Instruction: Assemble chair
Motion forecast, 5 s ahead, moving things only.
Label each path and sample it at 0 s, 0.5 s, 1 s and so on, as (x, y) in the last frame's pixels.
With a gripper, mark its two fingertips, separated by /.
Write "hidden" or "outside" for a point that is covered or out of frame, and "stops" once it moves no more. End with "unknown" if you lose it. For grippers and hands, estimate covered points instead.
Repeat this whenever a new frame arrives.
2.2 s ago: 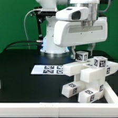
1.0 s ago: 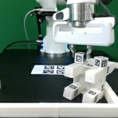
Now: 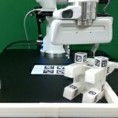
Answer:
white chair with marker tags: (91, 79) (90, 79) (89, 80) (90, 80) (91, 80) (91, 80) (91, 80) (91, 80) (92, 80) (93, 81) (94, 81)
white cube-shaped chair nut: (81, 58) (80, 58) (80, 58) (80, 58) (81, 59) (82, 59) (82, 59) (81, 59) (82, 59) (85, 59) (87, 59)
gripper: (71, 58)/(90, 57) (73, 60)/(84, 58) (75, 59)/(83, 59) (76, 59)/(84, 59) (78, 58)/(84, 59) (76, 59)/(89, 61) (73, 59)/(93, 60) (72, 60)/(89, 59) (77, 59)/(86, 60) (82, 60)/(87, 60) (82, 60)/(85, 61)

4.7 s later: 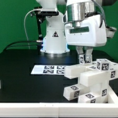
white chair with marker tags: (93, 81) (94, 81) (98, 80) (98, 80) (96, 80) (91, 81) (86, 81) (89, 79) (93, 77) (88, 76) (82, 76)
white cube-shaped chair nut: (86, 59) (88, 60) (98, 60) (100, 60) (96, 60) (86, 59) (79, 59) (84, 59) (93, 58) (87, 58) (80, 57)
gripper: (82, 60)/(87, 60) (81, 60)/(86, 61) (77, 61)/(94, 62) (73, 58)/(93, 58) (71, 58)/(91, 57) (56, 63)/(76, 62) (44, 66)/(65, 65) (51, 57)/(71, 56) (68, 54)/(88, 54) (64, 60)/(84, 60) (45, 67)/(65, 66)

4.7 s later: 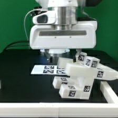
white chair with marker tags: (83, 76) (81, 76) (79, 76) (78, 76) (78, 76) (78, 76) (78, 76) (78, 76) (76, 77) stops
white cube-shaped chair nut: (81, 57) (79, 57) (76, 57) (75, 57) (75, 57) (75, 57) (75, 57) (74, 57) (74, 58) (75, 58) (75, 57)
gripper: (54, 62)/(74, 62) (44, 67)/(64, 67) (46, 63)/(66, 62) (67, 49)/(86, 47) (74, 49)/(91, 47) (70, 58)/(85, 55) (69, 60)/(81, 57) (70, 59)/(78, 59) (70, 59)/(78, 59) (72, 59)/(79, 60) (70, 58)/(85, 60)

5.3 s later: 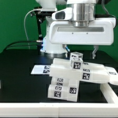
white chair with marker tags: (76, 77) (80, 77) (78, 77) (77, 77) (74, 77) (71, 77) (69, 77) (70, 77) (74, 77) (74, 78) (72, 79)
white cube-shaped chair nut: (77, 57) (81, 58) (77, 57) (75, 57) (73, 58) (72, 58) (71, 58) (71, 58) (79, 58) (70, 58) (67, 59)
gripper: (70, 58)/(89, 59) (68, 59)/(87, 58) (66, 62)/(82, 59) (71, 61)/(78, 60) (68, 61)/(76, 61) (69, 61)/(76, 61) (67, 61)/(76, 61) (67, 58)/(84, 59) (67, 57)/(87, 57) (63, 61)/(82, 60) (54, 64)/(71, 62)

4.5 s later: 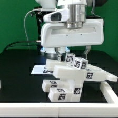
white chair with marker tags: (74, 78) (72, 79) (71, 79) (69, 80) (69, 81) (68, 81) stops
white cube-shaped chair nut: (70, 58) (67, 59) (64, 59) (61, 60) stops
gripper: (63, 61)/(82, 60) (54, 64)/(71, 62) (53, 66)/(67, 63) (57, 65)/(63, 64) (55, 65)/(63, 65) (56, 64)/(64, 65) (50, 64)/(69, 65) (55, 58)/(76, 57) (53, 59)/(71, 56) (56, 63)/(66, 59) (57, 62)/(64, 60)

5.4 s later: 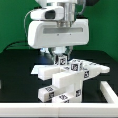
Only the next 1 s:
gripper: (57, 61)/(64, 60) (55, 61)/(64, 61) (50, 62)/(70, 61)

